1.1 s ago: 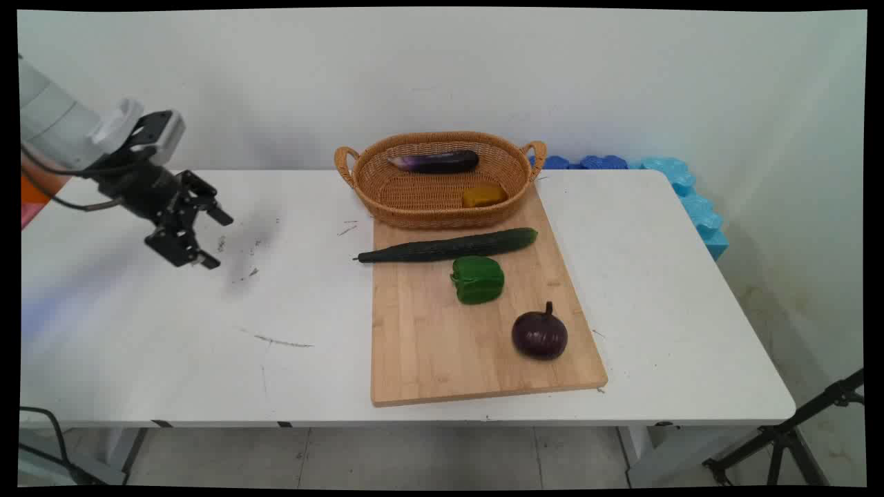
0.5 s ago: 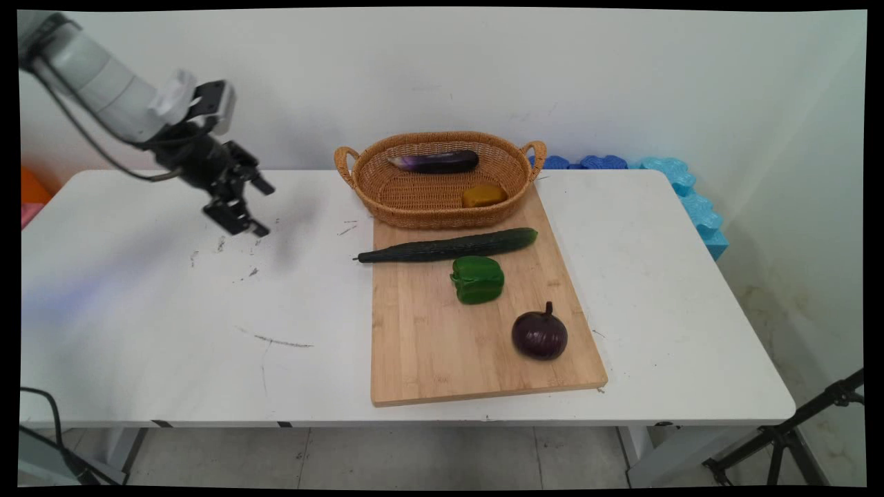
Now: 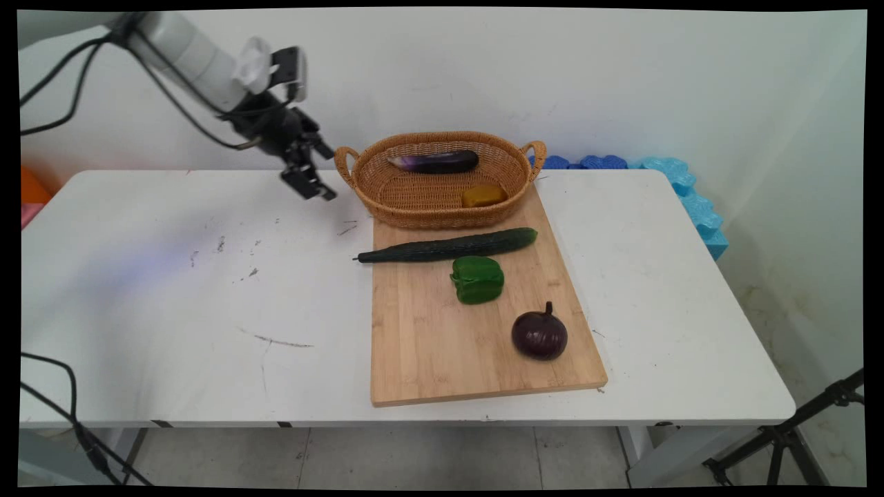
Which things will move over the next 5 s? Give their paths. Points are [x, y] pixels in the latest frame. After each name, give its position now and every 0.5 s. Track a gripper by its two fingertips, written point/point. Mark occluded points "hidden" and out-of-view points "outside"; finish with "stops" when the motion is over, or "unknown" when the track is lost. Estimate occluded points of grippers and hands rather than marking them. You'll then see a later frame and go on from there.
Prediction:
yellow-brown potato: [485, 199] [485, 199] [485, 199] [485, 199] [485, 199] [485, 198] [483, 191] [479, 178] [466, 170] [448, 182] [422, 220]
robot gripper: [331, 196]/[330, 155] [390, 187]/[384, 148] [449, 178]/[438, 142] [474, 186]/[463, 156] [489, 199]/[477, 164] [493, 204]/[484, 178] [492, 199]/[485, 180] [486, 186]/[480, 168] [474, 177]/[469, 158] [453, 189]/[449, 168] [425, 228]/[425, 206]

